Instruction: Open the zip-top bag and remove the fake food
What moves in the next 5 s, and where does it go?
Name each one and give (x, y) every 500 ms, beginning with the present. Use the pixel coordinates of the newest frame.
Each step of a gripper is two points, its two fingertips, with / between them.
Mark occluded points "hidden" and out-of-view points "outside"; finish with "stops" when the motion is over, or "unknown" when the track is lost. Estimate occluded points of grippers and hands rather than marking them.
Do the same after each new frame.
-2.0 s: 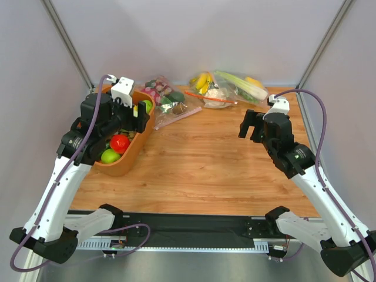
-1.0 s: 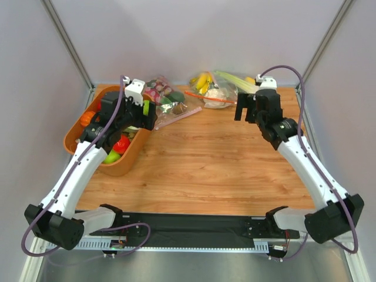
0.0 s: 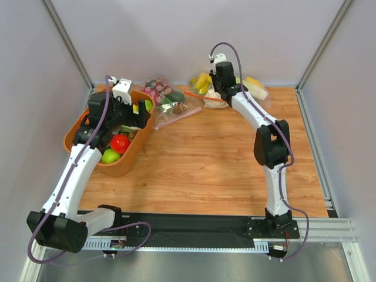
clear zip-top bag with celery, grapes and lemon: (245, 89) (246, 86) (244, 105) (226, 133) (216, 155) (215, 160) (209, 160) (209, 163) (205, 168) (206, 172) (207, 175)
robot's left gripper: (131, 109)/(149, 114) (131, 110)/(150, 114) (141, 109)/(156, 116) (164, 113)/(175, 131) (190, 124)/(197, 144) (202, 138)/(202, 140) (201, 143)/(201, 143) (202, 149)/(202, 149) (202, 141)/(205, 153) (208, 139)/(211, 151) (205, 158)/(207, 169)
robot's right gripper: (219, 83)/(223, 82) (242, 75)/(243, 75) (248, 70)/(249, 69) (220, 115)/(220, 114) (205, 135)/(206, 134) (206, 142)/(206, 140) (212, 164)/(220, 150) (208, 155)/(214, 144) (211, 151)/(211, 150) (211, 153)/(211, 153) (210, 154)/(210, 154)

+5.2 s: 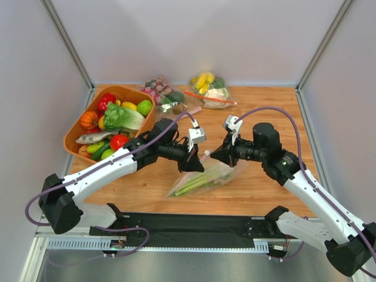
clear zip-top bag with celery, grapes and lemon: (207, 175) (204, 150) (193, 141) (179, 133) (185, 141) (188, 143) (195, 148) (204, 152) (208, 153) (204, 160) (194, 164)
robot's left gripper: (204, 170)/(204, 170) (211, 132)/(211, 132) (193, 119)/(193, 119) (187, 113)/(187, 113) (192, 115)/(192, 115) (192, 116)/(193, 116) (174, 110)/(192, 114) (174, 120)/(187, 132) (172, 124)/(182, 139) (182, 137)/(182, 137) (183, 145)/(183, 145)
robot's right gripper: (210, 155)/(210, 155) (231, 133)/(231, 133) (222, 132)/(222, 132) (204, 139)/(208, 137) (184, 148)/(196, 143) (197, 142)/(197, 142) (203, 138)/(203, 138) (210, 136)/(210, 136) (210, 144)/(210, 144) (211, 149)/(211, 149) (214, 148)/(218, 140)

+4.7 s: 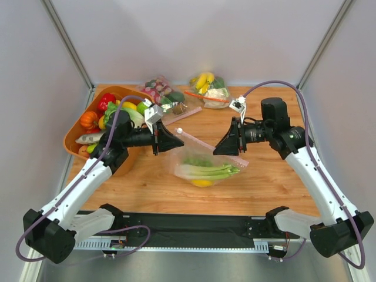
clear zip-top bag with celery, grapes and lemon: (204, 160) (183, 168) (193, 173) (193, 172) (193, 172) (193, 172) (189, 173) (188, 173) (189, 174) (187, 173) (179, 169)
robot's left gripper: (184, 143)/(184, 143) (185, 149)/(185, 149) (185, 152)/(185, 152) (185, 152)/(185, 152) (185, 152)/(185, 152) (185, 152)/(185, 152) (184, 149)/(184, 149) (183, 148)/(183, 149) (189, 152)/(189, 155) (189, 152)/(189, 152) (180, 140)/(180, 140)
robot's right gripper: (213, 152)/(214, 148) (200, 150)/(205, 138) (183, 145)/(189, 134) (183, 138)/(187, 130) (183, 137)/(184, 136) (189, 139)/(189, 139) (194, 144)/(194, 143) (194, 147)/(194, 146) (192, 149)/(192, 148) (192, 149)/(192, 149) (196, 154)/(197, 153)

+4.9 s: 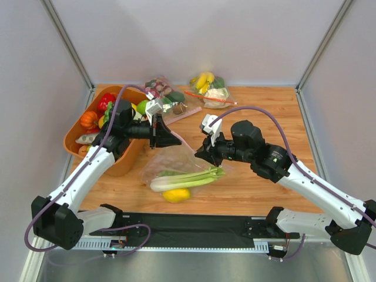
clear zip-top bag with celery, grapes and lemon: (180, 170) (176, 163) (170, 161) (171, 163) (179, 169) (179, 169) (179, 169) (179, 169) (179, 170) (190, 161) (202, 154)
robot's left gripper: (181, 142)/(181, 142) (170, 128)/(170, 128) (161, 125)/(161, 125) (175, 139)/(175, 139) (177, 145)/(177, 145) (177, 146)/(177, 146) (177, 146)/(177, 146) (178, 147)/(178, 147) (179, 147)/(179, 147) (177, 127)/(180, 133) (194, 132)/(199, 137)
robot's right gripper: (196, 153)/(196, 152) (201, 156)/(202, 155) (206, 159)/(206, 158) (192, 150)/(200, 137) (192, 148)/(201, 136) (198, 152)/(207, 141) (198, 155)/(207, 143) (193, 159)/(200, 148) (187, 156)/(187, 156) (203, 134)/(203, 133) (208, 129)/(209, 129)

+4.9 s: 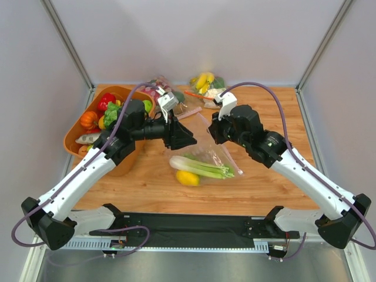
clear zip-top bag with celery, grapes and lemon: (201, 154) (202, 156) (202, 159) (202, 159) (201, 159) (201, 150) (206, 144) (212, 149) (208, 150) (209, 148) (212, 152)
robot's left gripper: (193, 134)/(197, 141) (197, 125)/(203, 129) (200, 123)/(206, 127) (199, 128)/(205, 131) (199, 134)/(202, 136) (198, 131)/(198, 131) (200, 121)/(200, 121) (187, 135)/(187, 135) (176, 144)/(180, 147) (188, 135)/(194, 142) (204, 149)/(209, 157)
robot's right gripper: (208, 129)/(208, 129) (207, 133)/(207, 133) (201, 137)/(201, 137) (201, 137)/(201, 137) (200, 137)/(200, 137) (204, 130)/(204, 130) (215, 114)/(215, 114) (216, 128)/(216, 128) (206, 131)/(206, 131) (201, 132)/(202, 132) (201, 137)/(201, 137)

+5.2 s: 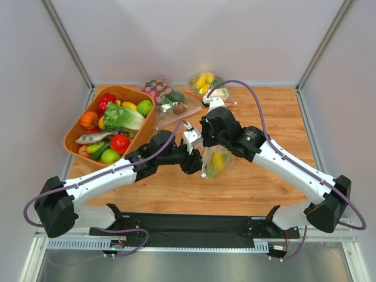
clear zip-top bag with celery, grapes and lemon: (213, 153) (214, 154) (214, 155) (213, 155) (212, 156) (213, 154) (213, 155) (208, 161) (203, 163) stops
robot's left gripper: (202, 158)/(207, 166) (205, 164)/(209, 173) (208, 168)/(214, 179) (211, 171)/(217, 183) (213, 170)/(219, 182) (209, 176)/(209, 176) (201, 170)/(201, 170) (196, 169)/(196, 169) (191, 171)/(191, 171) (186, 175)/(186, 175) (184, 176)/(184, 176)
robot's right gripper: (202, 136)/(202, 136) (202, 136)/(202, 136) (205, 138)/(205, 138) (204, 140)/(204, 140) (203, 140)/(203, 140) (209, 139)/(209, 138) (213, 144)/(217, 144) (215, 142)/(233, 140) (209, 147)/(226, 146) (210, 149)/(222, 149) (215, 150)/(215, 150)

